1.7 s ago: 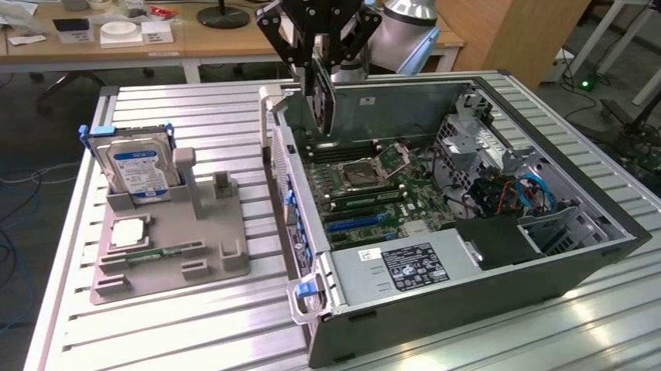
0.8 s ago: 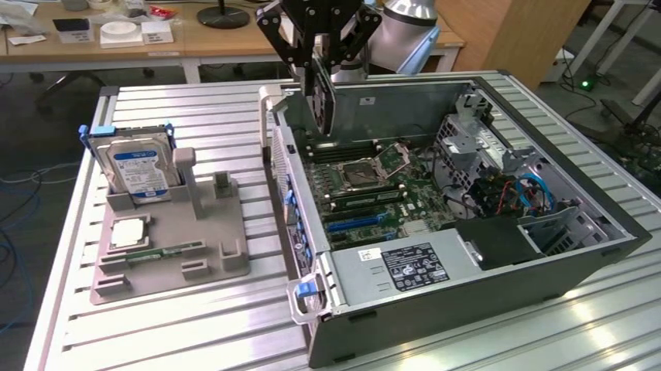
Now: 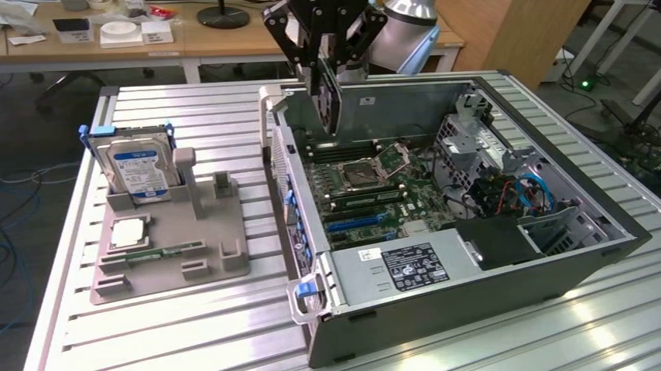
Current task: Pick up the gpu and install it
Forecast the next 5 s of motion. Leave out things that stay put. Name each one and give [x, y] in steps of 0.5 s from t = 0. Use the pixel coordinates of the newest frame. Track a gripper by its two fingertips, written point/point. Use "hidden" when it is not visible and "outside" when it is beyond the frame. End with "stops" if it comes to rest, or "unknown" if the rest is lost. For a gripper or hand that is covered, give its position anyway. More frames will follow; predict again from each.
graphics card: [327, 89] [333, 88] [342, 87] [352, 86] [359, 86] [367, 85] [376, 84] [384, 84] [391, 83] [396, 83] [402, 83]
gripper: [326, 91]/[312, 92] [331, 91]/[318, 92] [338, 90]/[325, 91] [348, 90]/[335, 91] [356, 89]/[343, 90] [361, 89]/[348, 90] [369, 88]/[357, 89] [377, 88]/[365, 89] [385, 88]/[373, 89] [391, 87]/[379, 88] [396, 87]/[384, 88]

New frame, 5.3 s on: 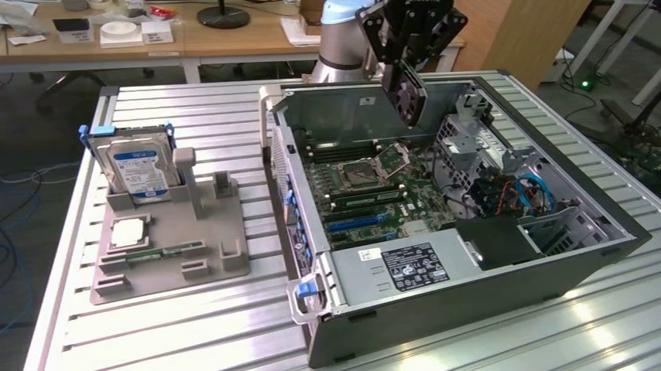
gripper: [400, 87]/[388, 88] [406, 86]/[394, 87] [413, 86]/[401, 87] stops

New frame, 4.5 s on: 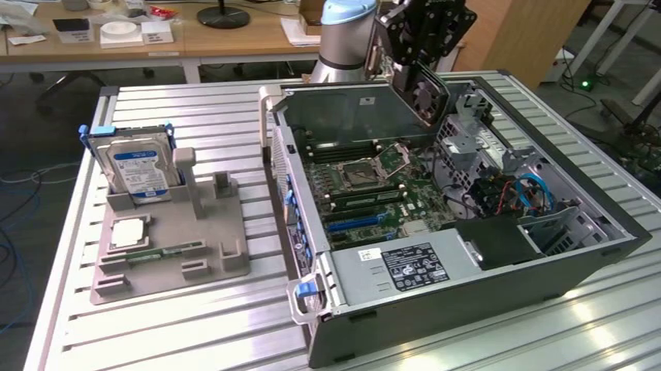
graphics card: [413, 83] [412, 83] [410, 82] [408, 81] [407, 80] [405, 80] [404, 79] stops

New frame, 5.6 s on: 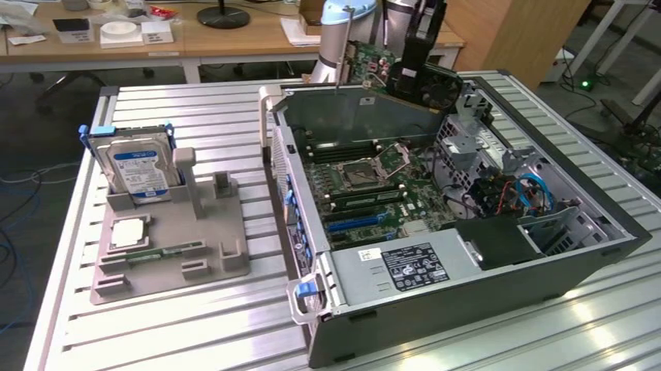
graphics card: [401, 77] [401, 77] [401, 77] [401, 78] [402, 79] [403, 80] [403, 82] [403, 84] [403, 86] [403, 90] [402, 95]
gripper: [405, 83]/[403, 90] [405, 83]/[403, 90] [404, 83]/[404, 90] [404, 83]/[405, 90] [407, 84]/[409, 91] [407, 84]/[410, 92] [407, 85]/[410, 92] [408, 87]/[411, 95] [407, 90]/[411, 98] [406, 94]/[410, 101] [404, 99]/[409, 107]

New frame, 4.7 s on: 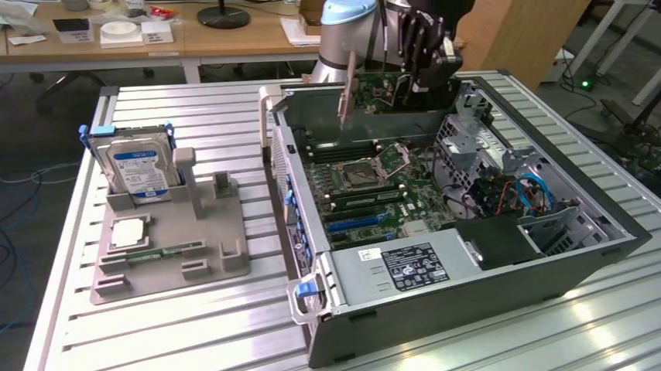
graphics card: [403, 92] [402, 97] [401, 101] [400, 105] [399, 110] [397, 114] [396, 117] [394, 121] [391, 126] [388, 131] [386, 136]
gripper: [405, 96]/[409, 103] [404, 101]/[408, 109] [404, 104]/[408, 112] [404, 109]/[408, 117] [402, 113]/[406, 121] [400, 118]/[405, 126] [400, 120]/[404, 128] [397, 123]/[401, 130] [394, 126]/[399, 134] [392, 131]/[397, 139] [389, 135]/[394, 143]

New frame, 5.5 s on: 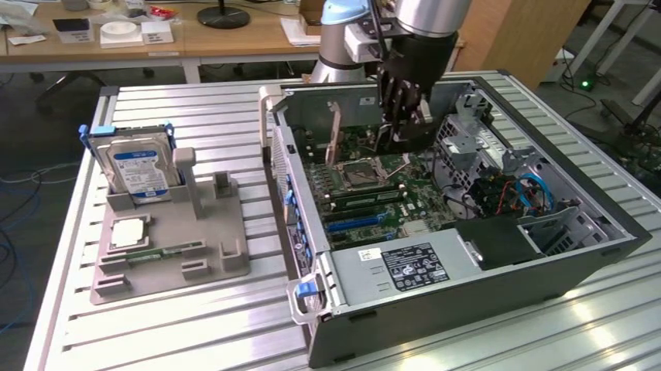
graphics card: [383, 141] [381, 146] [379, 151] [378, 156] [377, 158] [376, 161] [374, 163] [373, 165] [371, 170] [369, 175] [367, 180]
gripper: [387, 141]/[391, 149] [387, 147]/[391, 155] [384, 152]/[388, 160] [385, 156]/[389, 164] [385, 158]/[388, 167] [380, 161]/[384, 169] [382, 164]/[386, 172] [378, 167]/[382, 175] [376, 172]/[380, 180] [375, 177]/[378, 186] [371, 183]/[375, 192]

